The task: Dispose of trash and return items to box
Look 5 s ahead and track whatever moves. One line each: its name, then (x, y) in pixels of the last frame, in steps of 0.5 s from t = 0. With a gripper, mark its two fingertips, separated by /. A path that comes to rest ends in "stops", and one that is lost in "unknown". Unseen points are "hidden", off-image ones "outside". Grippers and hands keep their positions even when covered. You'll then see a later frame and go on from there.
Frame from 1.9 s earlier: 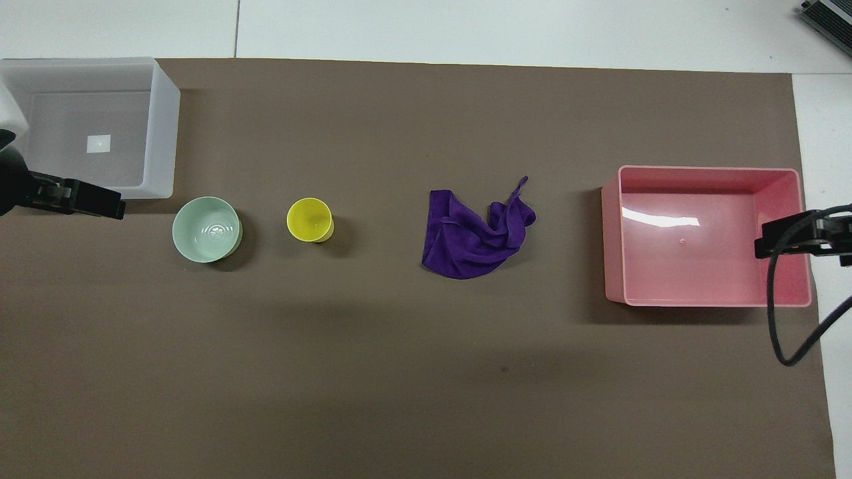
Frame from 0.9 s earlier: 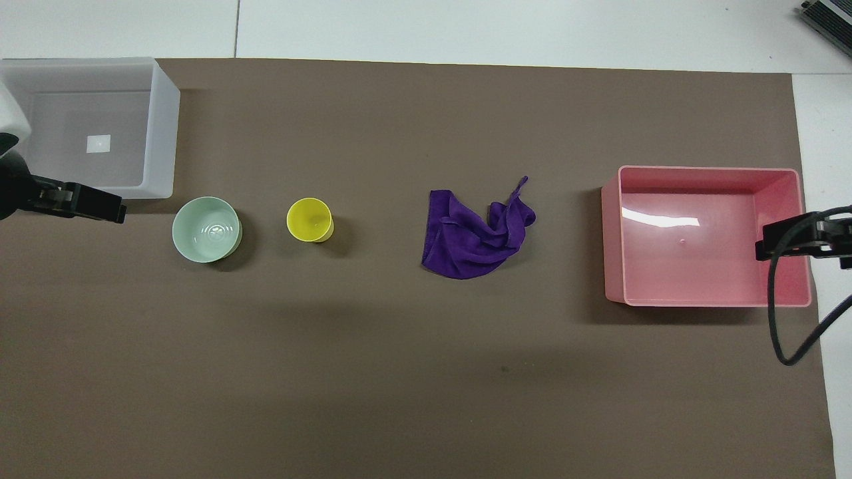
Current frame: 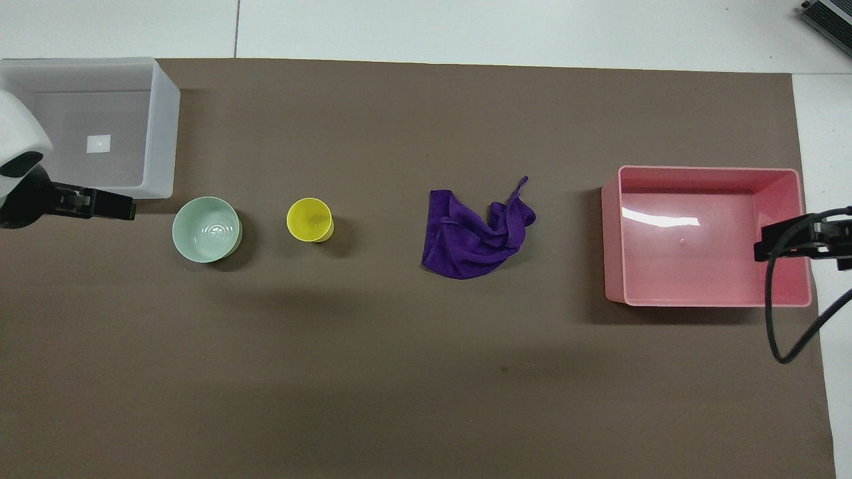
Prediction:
pale green bowl: (208, 230) (208, 230) (208, 230) (208, 230) (208, 230) (208, 223) (187, 187) (168, 159) (131, 133) (78, 104) (48, 88)
purple cloth: (475, 234) (475, 234) (475, 234) (475, 234) (475, 234) (475, 234) (475, 234) (476, 233) (495, 230) (528, 231) (572, 229)
robot's left gripper: (127, 211)/(60, 204) (145, 210)/(84, 205) (175, 205)/(121, 202) (185, 211)/(137, 211) (200, 223)/(155, 226) (185, 225)/(179, 226) (159, 188)/(158, 188) (141, 168)/(140, 168) (106, 131)/(104, 131) (33, 108)/(32, 109) (8, 95)/(6, 95)
robot's right gripper: (839, 261)/(761, 253) (827, 264)/(751, 256) (799, 238)/(726, 233) (693, 199)/(629, 197) (577, 198)/(523, 199) (526, 227)/(478, 229) (516, 232)/(472, 232) (494, 240)/(485, 239) (516, 230)/(511, 229) (543, 234)/(538, 233) (580, 235)/(574, 234)

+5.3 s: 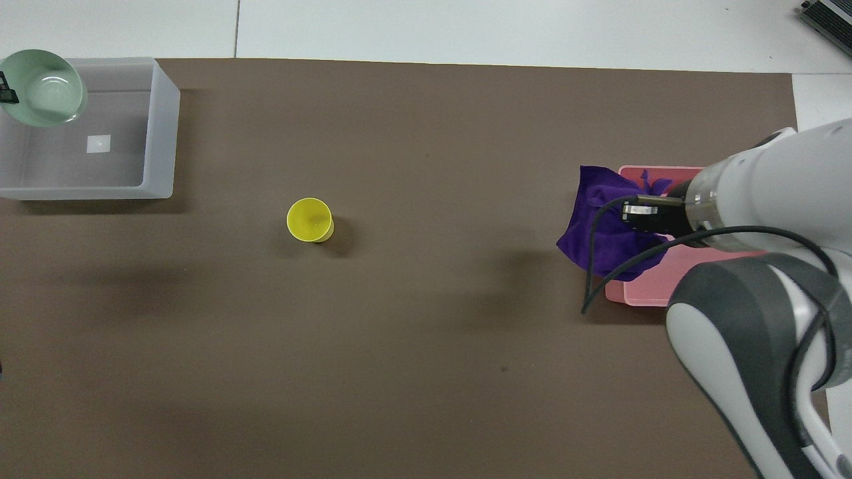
pale green bowl: (43, 88) (51, 97) (75, 118) (90, 136) (92, 139) (94, 137) hidden (94, 137) stops
yellow cup: (310, 221) (310, 221) (310, 221) (310, 221) (310, 221) (310, 221) (310, 221) (310, 221) (293, 202) (273, 181) (158, 110)
purple cloth: (615, 224) (704, 225) (710, 232) (703, 235) (689, 236) (673, 241) stops
robot's left gripper: (9, 96)/(7, 96) (19, 105)/(17, 106) (53, 131)/(51, 131) (61, 136)/(50, 139) (75, 106)/(23, 115) (179, 129)/(125, 126) (264, 175)/(214, 167) (314, 213)/(266, 207) (308, 221)/(278, 218) (254, 179)/(253, 179) (132, 110)/(130, 111)
robot's right gripper: (638, 226)/(632, 225) (736, 225)/(730, 225) (741, 233)/(735, 233) (736, 236)/(730, 236) (716, 234)/(710, 234) (693, 244)/(687, 244) (711, 239)/(673, 239) (702, 228)/(650, 222) (743, 222)/(683, 214) (834, 230)/(758, 218) outside/(778, 234)

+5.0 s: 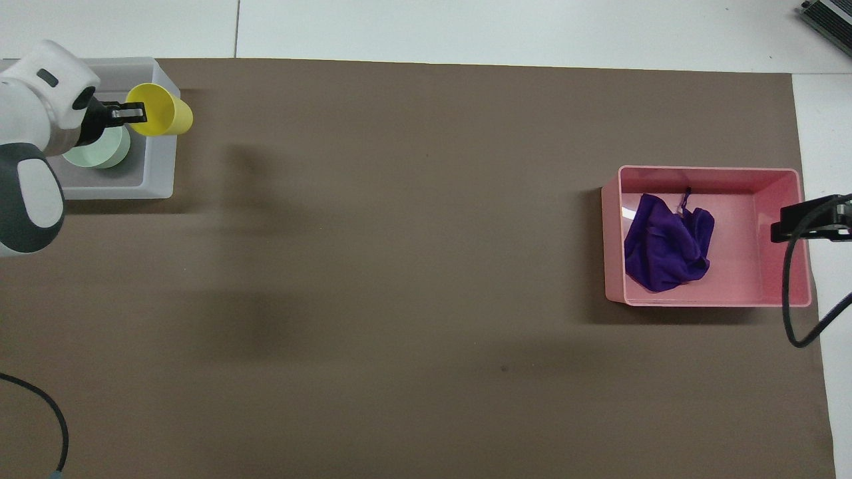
yellow cup: (158, 110) (72, 94) (72, 121) (82, 129) (81, 136) stops
robot's left gripper: (132, 110)/(130, 111) (46, 98)/(44, 98) (47, 125)/(46, 125) (62, 126)/(44, 131) (74, 112)/(26, 115) (140, 141)/(84, 132) (146, 161)/(83, 144) (147, 165)/(78, 148) (133, 201)/(65, 186) (133, 203)/(65, 188) (125, 206)/(54, 195)
robot's right gripper: outside/(778, 234) outside/(778, 234) outside/(778, 234) outside/(777, 235) (851, 249)/(772, 243) (834, 254)/(757, 251) (842, 252)/(763, 249) (833, 251)/(757, 248) stops

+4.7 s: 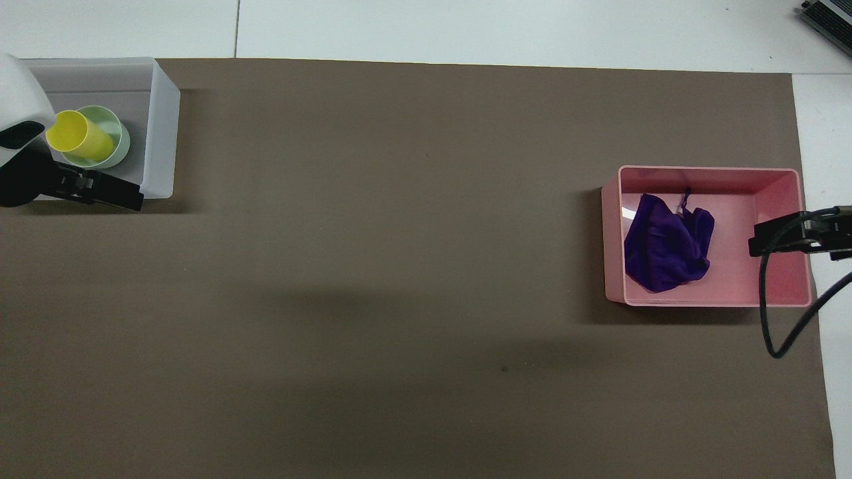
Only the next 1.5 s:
robot's left gripper: (133, 202)/(64, 190) (122, 214)/(50, 203) (117, 216)/(45, 205) (113, 215)/(40, 204)

